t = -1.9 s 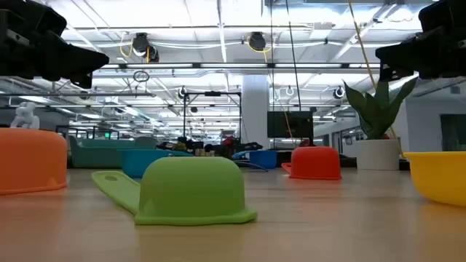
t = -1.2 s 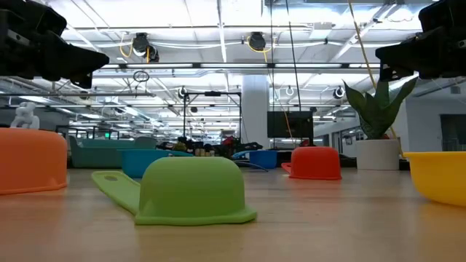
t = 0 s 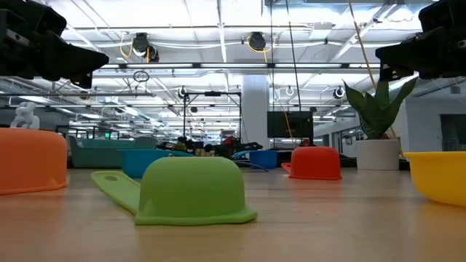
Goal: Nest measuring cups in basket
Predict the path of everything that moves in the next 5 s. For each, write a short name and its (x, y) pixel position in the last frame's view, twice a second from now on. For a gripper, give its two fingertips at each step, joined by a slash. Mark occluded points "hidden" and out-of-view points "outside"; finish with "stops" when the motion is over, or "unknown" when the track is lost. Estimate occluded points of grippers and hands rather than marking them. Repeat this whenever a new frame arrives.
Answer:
robot's left gripper: (107, 60)/(105, 59) (107, 60)/(105, 59) (108, 60)/(105, 59) (108, 60)/(105, 59) (107, 60)/(105, 59) (107, 60)/(105, 59) (108, 58)/(105, 57) (108, 44)/(106, 41) (108, 32)/(106, 29) outside outside
robot's right gripper: (379, 72)/(379, 72) (379, 72)/(379, 72) (379, 72)/(379, 72) (379, 72)/(379, 72) (379, 72)/(379, 72) (379, 72)/(379, 72) (379, 72)/(379, 72) (379, 72)/(379, 72) (379, 72)/(379, 72) (375, 74)/(375, 74) (362, 78)/(362, 78)

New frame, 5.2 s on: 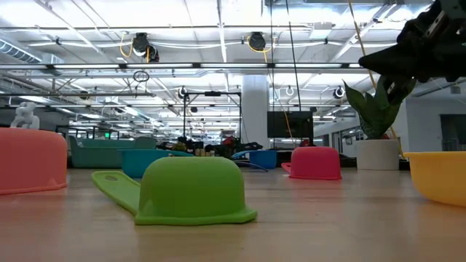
orange measuring cup: (28, 161) (28, 161) (28, 161) (28, 161) (29, 161) (31, 161) (47, 152) (109, 106) (177, 28) (257, 36) (271, 74)
robot's left gripper: outside outside outside outside outside outside outside (68, 71)/(67, 72) outside outside (228, 21)/(228, 20)
robot's right gripper: (360, 78)/(360, 78) (358, 79)/(358, 79) (358, 77)/(358, 77) (358, 79)/(358, 79) (358, 82)/(358, 82) (358, 82)/(358, 82) (358, 83)/(358, 83) (358, 83)/(358, 83) (357, 88)/(357, 88) (360, 89)/(360, 89) (370, 97)/(370, 97)

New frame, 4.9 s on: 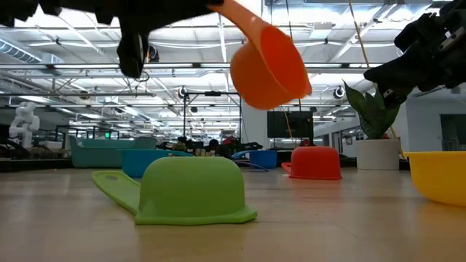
orange measuring cup: (268, 62) (281, 120) (282, 130) (282, 140) (276, 146) (264, 147) (242, 153) (229, 157) stops
robot's left gripper: (223, 4)/(223, 3) (237, 60)/(237, 59) (240, 89)/(240, 89) (236, 118)/(240, 110) (232, 124)/(238, 111) (218, 115)/(233, 94) (190, 97)/(204, 85) (213, 90)/(223, 84) (214, 97)/(230, 94) (171, 101)/(173, 98) (136, 149)/(137, 149)
robot's right gripper: (368, 94)/(368, 94) (371, 109)/(371, 109) (372, 115)/(372, 115) (372, 116)/(372, 116) (372, 115)/(372, 115) (371, 115)/(371, 115) (373, 114)/(373, 114) (370, 114)/(370, 114) (371, 115)/(371, 115) (363, 114)/(363, 114) (350, 80)/(350, 80)

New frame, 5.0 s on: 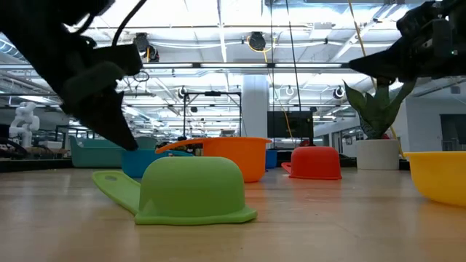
blue measuring cup: (261, 159) (261, 159) (261, 159) (261, 159) (261, 159) (261, 159) (264, 157) (270, 151) (286, 126) (304, 107) (319, 98)
teal measuring cup: (147, 162) (151, 162) (165, 163) stops
robot's left gripper: (136, 149)/(137, 149) (139, 166)/(140, 166) (155, 158)/(156, 158) (189, 120)/(190, 119) (195, 109)/(196, 109) (200, 100)/(201, 99) (201, 99)/(201, 99) (201, 98)/(202, 98) (206, 91)/(207, 91) (219, 49)/(221, 47) (238, 55)/(244, 56)
robot's right gripper: (350, 80)/(350, 80) (343, 99)/(343, 99) (328, 116)/(328, 116) (271, 118)/(273, 114) (263, 138)/(262, 133) (272, 150)/(269, 146) (274, 160)/(271, 155) (274, 156)/(273, 156) (285, 128)/(285, 128) (306, 104)/(306, 104) (322, 96)/(322, 96)

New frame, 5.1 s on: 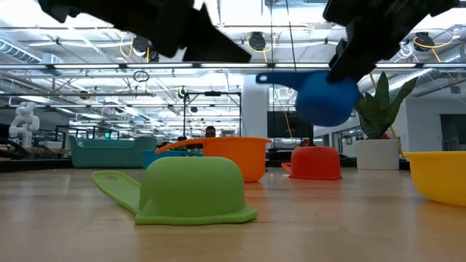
orange measuring cup: (229, 157) (229, 157) (229, 157) (229, 157) (229, 157) (229, 157) (229, 157) (234, 158) (240, 156) (246, 155) (246, 156)
blue measuring cup: (322, 96) (317, 78) (320, 75) (321, 70) (322, 69) (325, 68) (280, 74) (246, 104) (248, 111) (249, 118) (248, 121)
robot's left gripper: (245, 54)/(250, 57) (260, 27)/(266, 41) (256, 39)/(261, 53) (253, 38)/(258, 51) (259, 42)/(260, 44) (260, 42)/(260, 42) (230, 41)/(230, 41) (207, 66)/(207, 66) (209, 77)/(209, 77) (209, 86)/(209, 87) (208, 88)/(208, 92)
robot's right gripper: (324, 91)/(324, 91) (326, 70)/(326, 70) (331, 66)/(331, 67) (333, 61)/(332, 62) (333, 61)/(332, 62) (330, 41)/(316, 59) (340, 19)/(318, 48) (335, 12)/(316, 38) stops

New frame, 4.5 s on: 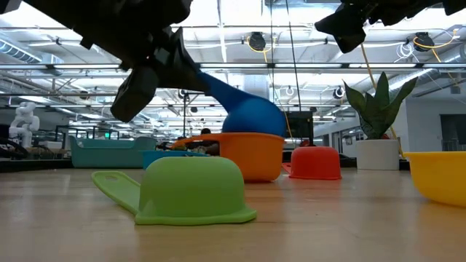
blue measuring cup: (249, 118) (248, 121) (248, 124) (247, 141) (247, 152) stops
robot's left gripper: (209, 86)/(209, 87) (208, 88)/(208, 92) (201, 93)/(199, 108) (181, 105)/(179, 126) (178, 124)/(179, 138) (199, 101)/(208, 104) (199, 118)/(209, 119) (185, 135)/(195, 143) (183, 153)/(189, 160) (193, 156)/(195, 159) (192, 155)/(195, 160)
robot's right gripper: (333, 13)/(314, 37) (334, 14)/(315, 39) (334, 14)/(315, 39) (340, 31)/(321, 53) (353, 59)/(334, 77) (363, 75)/(344, 91) (364, 77)/(345, 92) (364, 77)/(344, 92) (364, 77)/(344, 92) (364, 77)/(344, 92) (358, 69)/(339, 85)

